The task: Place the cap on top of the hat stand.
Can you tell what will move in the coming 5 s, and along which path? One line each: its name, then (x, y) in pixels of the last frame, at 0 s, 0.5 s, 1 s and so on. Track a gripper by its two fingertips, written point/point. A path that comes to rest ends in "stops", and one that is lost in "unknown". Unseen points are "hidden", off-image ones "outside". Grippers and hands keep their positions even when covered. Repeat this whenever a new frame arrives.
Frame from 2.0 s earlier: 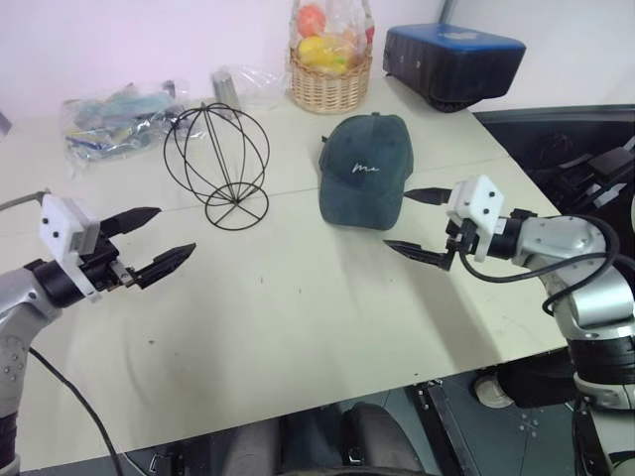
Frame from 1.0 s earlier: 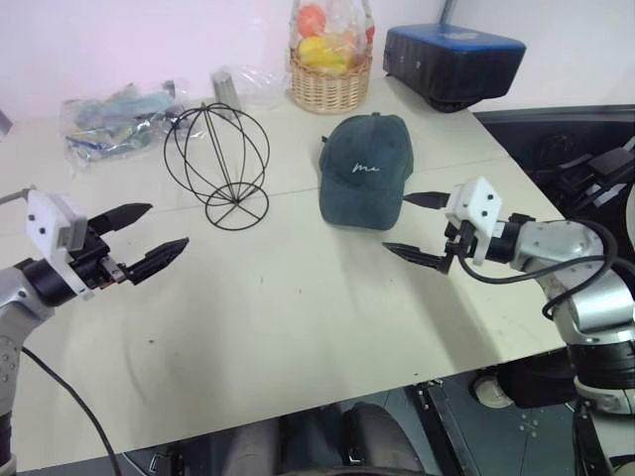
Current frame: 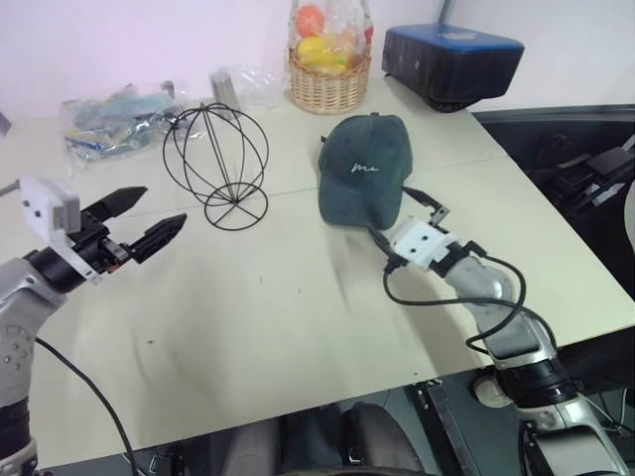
dark teal baseball cap: (365, 171) (365, 171) (365, 171) (366, 171) (369, 172) (365, 165) (364, 155) (359, 145) (352, 60) (273, 29) (237, 28)
left gripper: (148, 187)/(187, 214) (163, 200)/(200, 226) (165, 203)/(202, 230) (165, 199)/(203, 226) (165, 195)/(204, 223) (169, 193)/(208, 223) (171, 194)/(208, 224) (173, 194)/(210, 224) (163, 192)/(202, 221) (114, 199)/(156, 217) (95, 201)/(140, 217)
right gripper: (401, 187)/(367, 225) (386, 211)/(359, 244) (392, 199)/(369, 231) (389, 192)/(375, 227) (401, 191)/(385, 226) (403, 207)/(400, 215) (401, 193)/(398, 198) (399, 180)/(395, 186) (401, 116)/(395, 122) (341, 87)/(336, 93) (298, 87)/(293, 92)

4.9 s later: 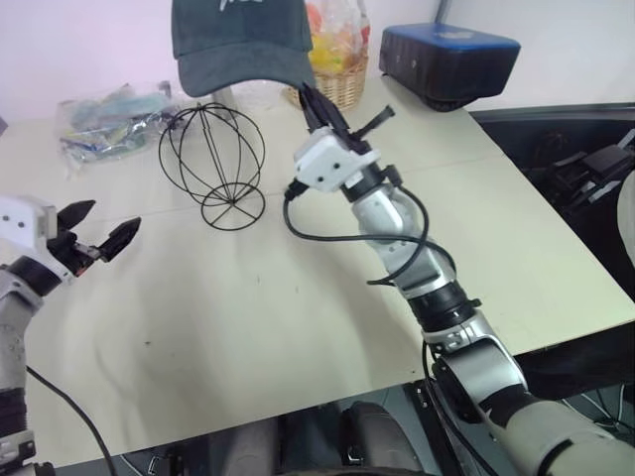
dark teal baseball cap: (242, 24) (207, 57) (199, 88) (199, 116) (198, 125) (196, 128) (178, 142) (184, 154) (198, 157) (200, 162) (197, 167)
black wire hat stand: (213, 165) (208, 166) (206, 167) (206, 167) (206, 167) (204, 165) (189, 165) (190, 164) (199, 164) (202, 164) hidden
left gripper: (96, 200)/(141, 217) (86, 203)/(133, 216) (87, 208)/(133, 222) (89, 212)/(136, 226) (100, 201)/(146, 217) (117, 194)/(160, 209) (117, 189)/(160, 206) (116, 187)/(159, 204) (120, 184)/(163, 200) (123, 179)/(165, 195) (125, 209)/(165, 227)
right gripper: (304, 84)/(299, 89) (264, 107)/(260, 112) (251, 129)/(248, 135) (253, 154)/(251, 160) (257, 164)/(255, 171) (264, 174)/(262, 180) (237, 183)/(235, 189) (243, 191)/(241, 197) (259, 199)/(258, 205) (266, 194)/(252, 232) (282, 211)/(265, 255)

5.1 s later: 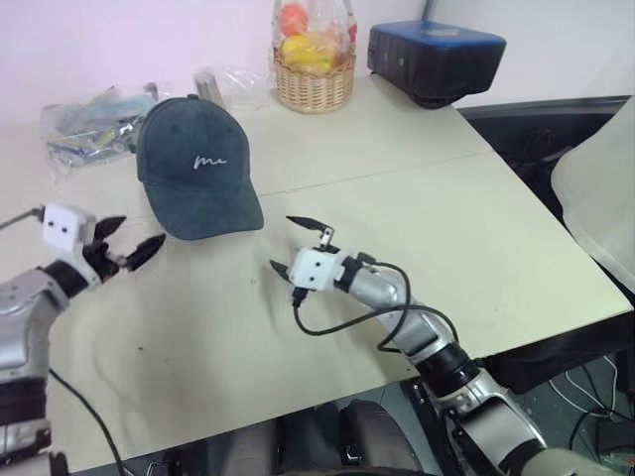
dark teal baseball cap: (196, 168) (200, 168) (201, 167) (201, 168) (201, 174) (201, 174) (199, 169) (194, 169) (188, 171) (184, 170) (179, 169)
left gripper: (126, 216)/(166, 235) (111, 209)/(130, 208) (149, 219)/(157, 218) (170, 211)/(178, 209) (170, 219)/(174, 216) (170, 219)/(174, 216) (169, 218)/(173, 215) (165, 220)/(169, 218) (162, 227)/(166, 225) (151, 223)/(155, 220) (143, 222)/(147, 219)
right gripper: (286, 216)/(269, 260) (305, 201)/(288, 243) (316, 187)/(299, 230) (320, 186)/(303, 228) (321, 186)/(304, 228) (321, 186)/(304, 228) (322, 186)/(304, 228) (324, 186)/(306, 228) stops

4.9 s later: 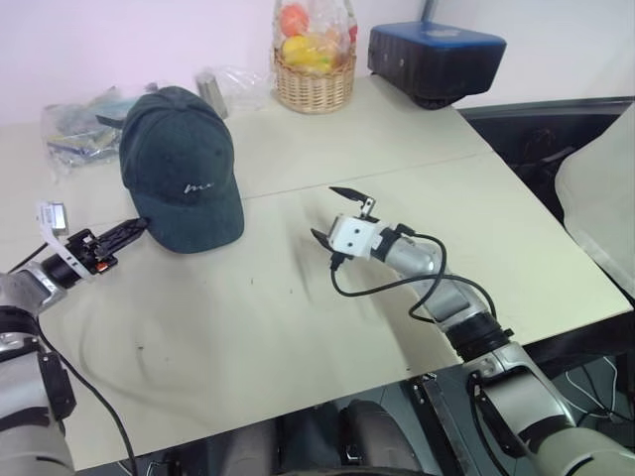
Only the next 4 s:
left gripper: (145, 222)/(149, 219) (138, 219)/(142, 217) (156, 228)/(162, 228) (152, 220)/(176, 223) (126, 203)/(159, 212) (121, 213)/(156, 225) (106, 228)/(145, 244) (99, 231)/(140, 248) (101, 230)/(143, 247)

